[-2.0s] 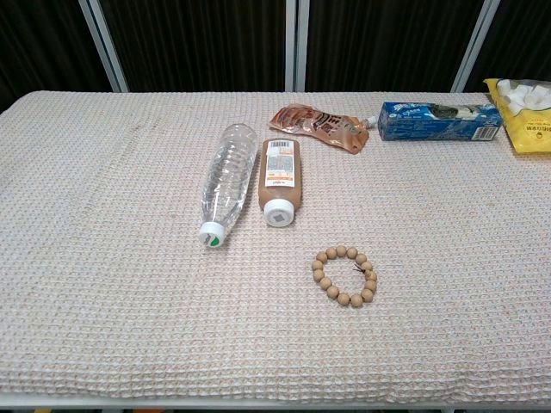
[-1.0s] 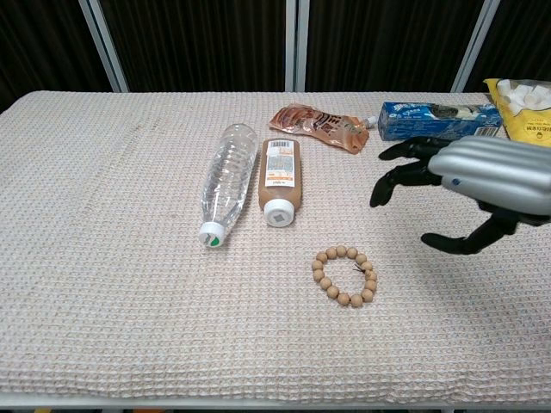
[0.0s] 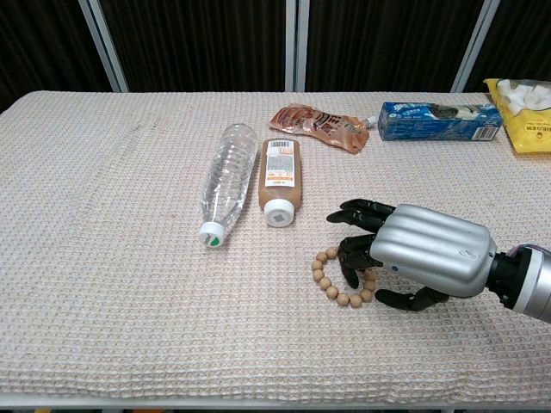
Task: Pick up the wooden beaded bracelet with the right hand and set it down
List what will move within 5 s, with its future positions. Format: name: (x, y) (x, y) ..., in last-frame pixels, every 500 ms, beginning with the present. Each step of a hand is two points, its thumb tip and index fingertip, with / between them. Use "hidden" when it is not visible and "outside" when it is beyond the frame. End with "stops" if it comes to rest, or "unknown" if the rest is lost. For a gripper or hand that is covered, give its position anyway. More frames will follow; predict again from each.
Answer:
wooden beaded bracelet: (344, 276) (365, 255) (411, 184) (428, 130) (438, 100) (442, 89) (446, 73) (448, 62) (444, 74) (439, 81) (432, 87)
right robot hand: (378, 295)/(355, 286) (393, 262)/(380, 264) (424, 163)/(410, 191) (458, 86)/(425, 130) (472, 52)/(430, 98) (473, 47)/(431, 89) (474, 46)/(439, 64) (469, 55)/(438, 38) (462, 58)/(411, 46) (459, 58)/(405, 56) (457, 58)/(404, 67)

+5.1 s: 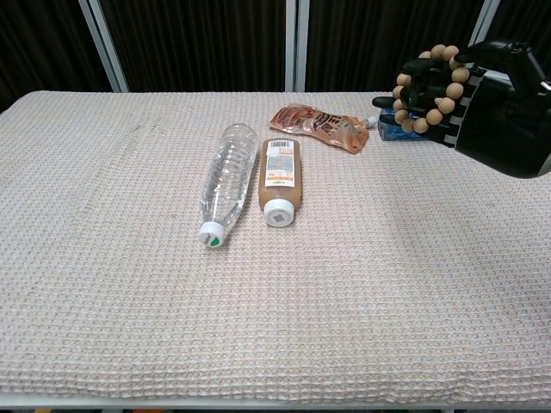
wooden beaded bracelet: (430, 89) (444, 66) (461, 41) (461, 49) (448, 68) (440, 75) (435, 75) (433, 75) (435, 75) (446, 76) (461, 80)
right robot hand: (456, 58)/(404, 69) (472, 34)/(424, 43) (479, 36)/(422, 7) (480, 46)/(412, 11) (472, 29)/(402, 33) (464, 43)/(392, 43) (456, 61)/(388, 46) (452, 71)/(385, 47) (452, 77)/(385, 46) (469, 64)/(395, 45) (502, 34)/(414, 52)

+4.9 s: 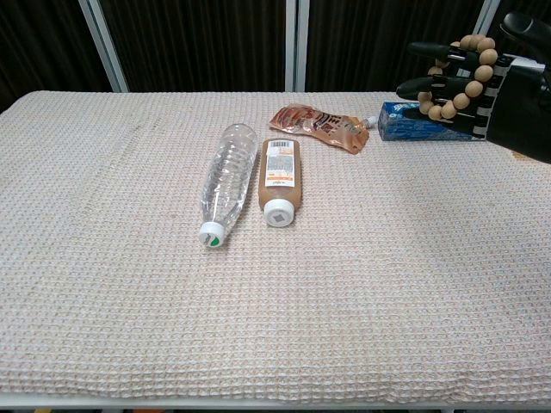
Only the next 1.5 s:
wooden beaded bracelet: (458, 77) (454, 110) (425, 160) (410, 187)
right robot hand: (505, 23)/(410, 47) (472, 107)/(423, 107) (440, 191)/(427, 168) (441, 202)/(430, 162)

